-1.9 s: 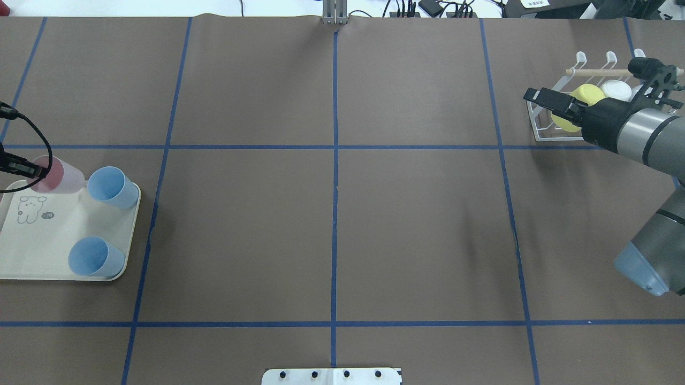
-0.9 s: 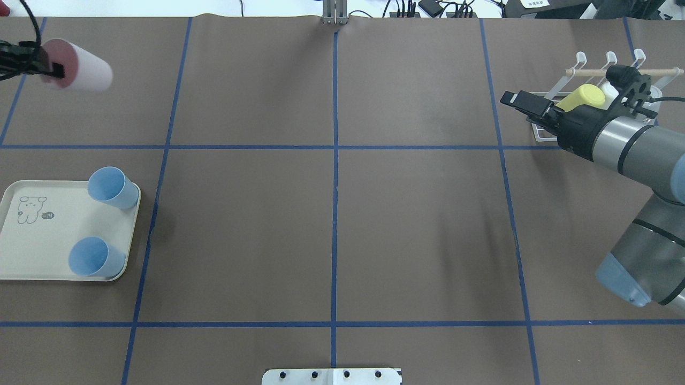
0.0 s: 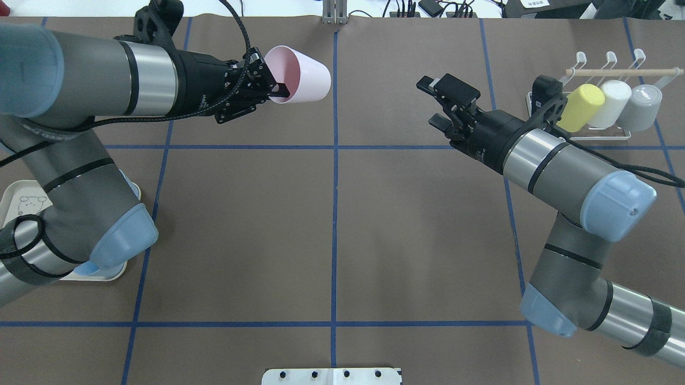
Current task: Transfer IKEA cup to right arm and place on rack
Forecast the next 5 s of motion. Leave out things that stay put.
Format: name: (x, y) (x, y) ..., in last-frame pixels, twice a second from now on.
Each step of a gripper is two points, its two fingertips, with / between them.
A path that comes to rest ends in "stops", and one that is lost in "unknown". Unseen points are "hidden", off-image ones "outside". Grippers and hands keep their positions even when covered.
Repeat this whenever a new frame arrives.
pink cup: (296, 76) (327, 72) (329, 78) (339, 77) (346, 84) (350, 90) (358, 101) (360, 105) (358, 112) (355, 115) (387, 81)
robot's left gripper: (285, 92)/(286, 91) (320, 92)/(320, 91) (324, 96)/(324, 95) (333, 96)/(333, 94) (340, 103)/(340, 102) (344, 110)/(344, 108) (351, 121)/(352, 120) (354, 126)/(354, 124) (353, 127)/(353, 125) (337, 142)/(341, 104) (293, 132)/(302, 99)
robot's right gripper: (419, 82)/(430, 116) (389, 65)/(390, 112) (379, 61)/(373, 114) (377, 58)/(370, 112) (377, 56)/(369, 111) (375, 57)/(368, 111) (374, 58)/(367, 113) (376, 62)/(368, 113) (371, 74)/(367, 111) (364, 82)/(366, 113) (390, 53)/(402, 77)

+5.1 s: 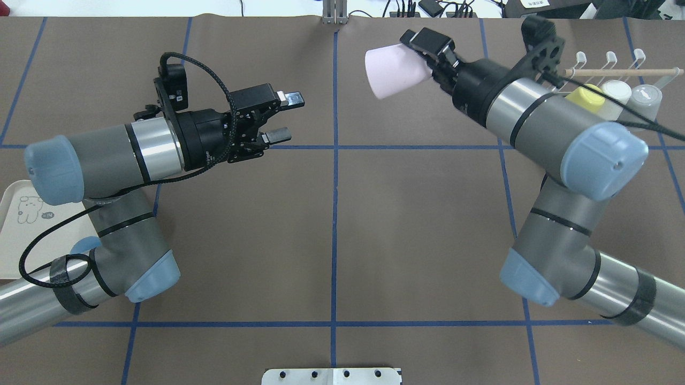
pink cup: (397, 70) (476, 15) (513, 27) (550, 38) (583, 45) (590, 46) (592, 49) (586, 55) (578, 62) (573, 67) (573, 67)
robot's left gripper: (289, 131)/(300, 100) (284, 131)/(298, 102) (283, 132)/(297, 103) (285, 133)/(299, 105) (287, 133)/(302, 104) (289, 132)/(303, 103) (288, 132)/(303, 103) (286, 131)/(301, 103) (240, 98)/(268, 88) (126, 85)/(164, 97) (58, 148)/(94, 163)
robot's right gripper: (404, 38)/(419, 61) outside outside (564, 9)/(594, 12) (578, 17)/(609, 19) (586, 19)/(617, 20) (587, 23)/(618, 25) (579, 31)/(612, 33) (562, 30)/(605, 35) (557, 24)/(602, 30) (557, 36)/(602, 42)

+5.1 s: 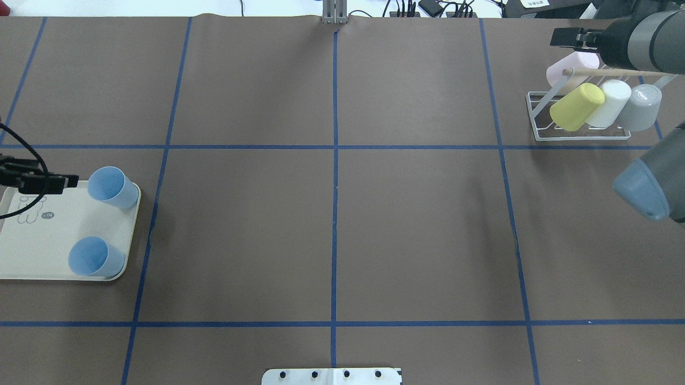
light blue cup: (96, 258) (96, 258) (96, 258) (96, 258) (96, 261) (96, 244) (143, 172) (219, 123) (261, 110) (284, 119) (304, 134)
robot's left gripper: (43, 163)/(80, 178) (41, 220)/(80, 230) (65, 247)/(104, 254) (59, 252)/(98, 258) (69, 260)/(90, 263) (78, 250)/(79, 250) (117, 171)/(118, 171) (216, 131)/(217, 130) (251, 121)/(251, 121) (278, 139)/(278, 138) (296, 154)/(296, 153)
robot's right gripper: (554, 40)/(599, 46) (551, 58)/(594, 64) (551, 64)/(594, 69) (552, 69)/(595, 74) (551, 72)/(594, 77) (543, 77)/(585, 83) (464, 109)/(502, 121) (371, 128)/(401, 156) (346, 127)/(363, 169) (339, 136)/(350, 181) (340, 135)/(348, 182)

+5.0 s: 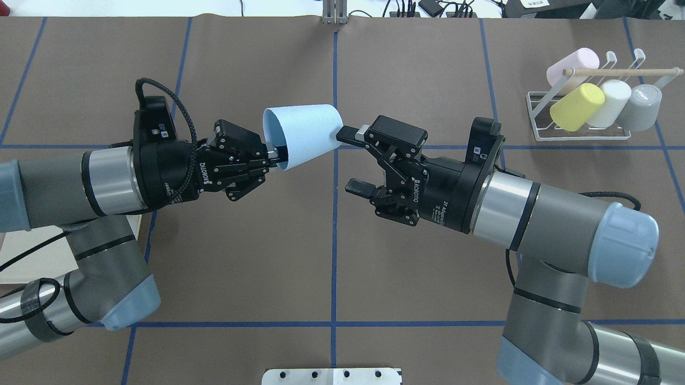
light blue cup: (303, 134) (313, 142) (322, 144) (327, 146) (326, 150) (325, 151) (336, 139) (366, 114) (438, 70) (535, 23) (582, 13)
robot's left gripper: (294, 154)/(294, 153) (304, 163)/(304, 162) (313, 164)/(313, 162) (319, 165)/(319, 164) (321, 168)/(321, 166) (313, 184)/(314, 152) (302, 185)/(304, 144) (275, 161)/(279, 124) (270, 155)/(277, 119) stops
robot's right gripper: (340, 135)/(348, 182) (345, 128)/(348, 178) (346, 121)/(347, 173) (345, 122)/(345, 171) (344, 125)/(345, 167) (346, 126)/(347, 162) (351, 116)/(351, 152) (379, 101)/(386, 126) (445, 41)/(466, 57) outside outside

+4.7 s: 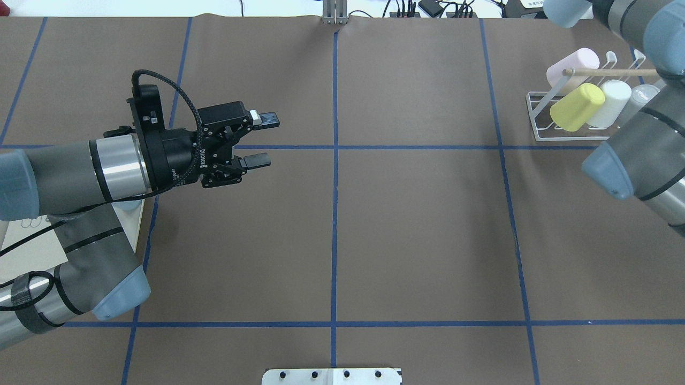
light blue cup: (568, 6) (590, 17) (611, 28) (631, 38) (632, 41) (631, 44) (627, 47) (623, 51) (618, 56) (610, 61) (604, 64)
robot's left gripper: (269, 156)/(276, 121) (269, 157)/(277, 122) (270, 156)/(277, 120) (270, 156)/(277, 121) (270, 158)/(277, 123) (270, 159)/(278, 124) (271, 159)/(278, 124) (271, 159)/(278, 125) (271, 159)/(278, 124) (269, 159)/(276, 125) (221, 145)/(230, 116)
robot's right gripper: outside (611, 5)/(643, 11) (618, 26)/(650, 31) (630, 16)/(662, 23) (631, 21)/(663, 27) (630, 24)/(662, 30) (624, 26)/(656, 32) (619, 34)/(650, 40) (613, 42)/(644, 47) (591, 42)/(634, 50) (582, 27)/(624, 35)

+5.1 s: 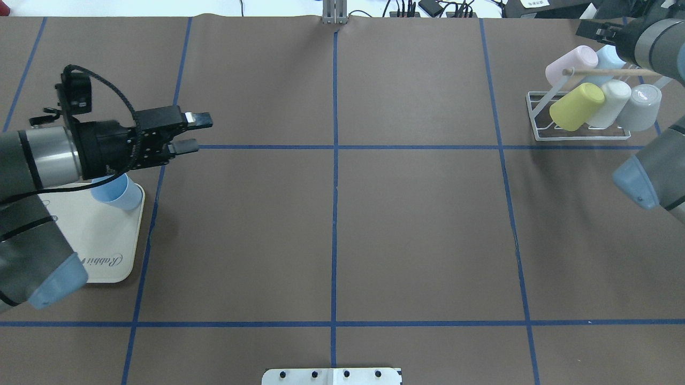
light blue cup: (117, 189) (117, 189) (117, 189) (117, 189) (117, 189) (118, 192) (115, 180) (160, 152) (248, 134) (294, 121) (297, 106)
robot's left gripper: (199, 143)/(211, 120) (89, 136)/(118, 141) (67, 148)/(105, 154) (66, 159)/(104, 164) (79, 178)/(113, 183) (98, 190)/(112, 193) (104, 187)/(105, 187) (132, 145)/(133, 145) (242, 144)/(243, 144) (289, 126)/(290, 125) (291, 123)/(291, 122)
robot's right gripper: (583, 29)/(625, 37) (560, 66)/(600, 73) (512, 109)/(550, 116) (502, 121)/(539, 127) (503, 127)/(540, 132) (507, 132)/(544, 138) (508, 134)/(544, 139) (460, 141)/(494, 150) (386, 152)/(418, 168) (357, 130)/(372, 166) (360, 114)/(364, 160)

